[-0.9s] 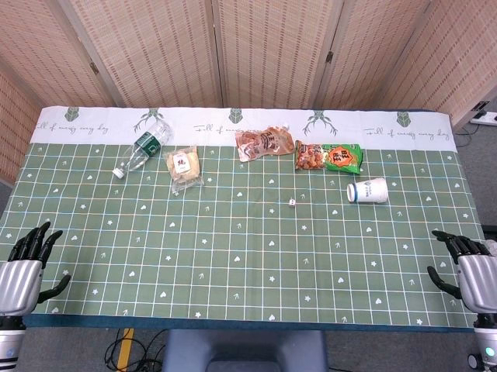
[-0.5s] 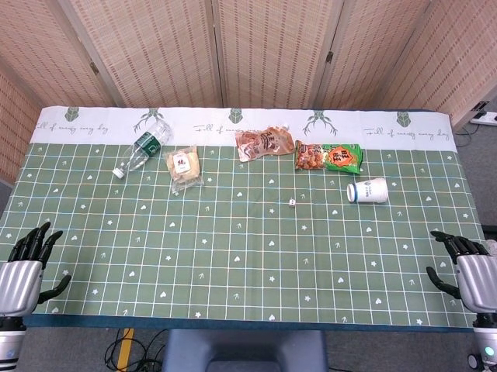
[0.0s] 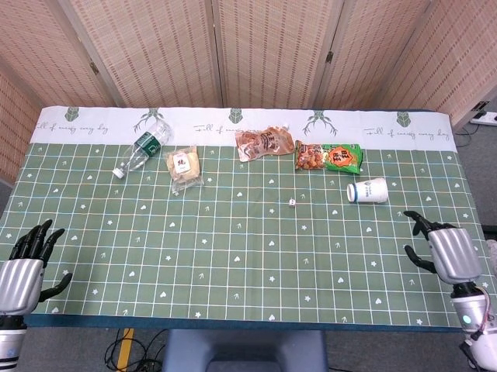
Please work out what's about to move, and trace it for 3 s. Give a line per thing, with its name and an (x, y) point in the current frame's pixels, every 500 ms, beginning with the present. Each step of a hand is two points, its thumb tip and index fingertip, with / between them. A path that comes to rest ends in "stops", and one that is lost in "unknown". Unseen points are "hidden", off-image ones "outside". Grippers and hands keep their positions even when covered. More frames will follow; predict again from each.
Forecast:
small white die: (292, 202) (292, 202) (292, 202) (291, 202) (288, 201) (281, 199) (279, 219)
left hand: (71, 274)/(64, 230) (63, 278)/(54, 233) (61, 281)/(54, 236) (55, 283)/(46, 238) (52, 283)/(41, 238) stops
right hand: (406, 246)/(405, 212) (336, 222)/(328, 198) (306, 208)/(301, 193) (294, 208)/(290, 197) (290, 205)/(288, 196) (293, 199)/(290, 183) (329, 198)/(322, 160)

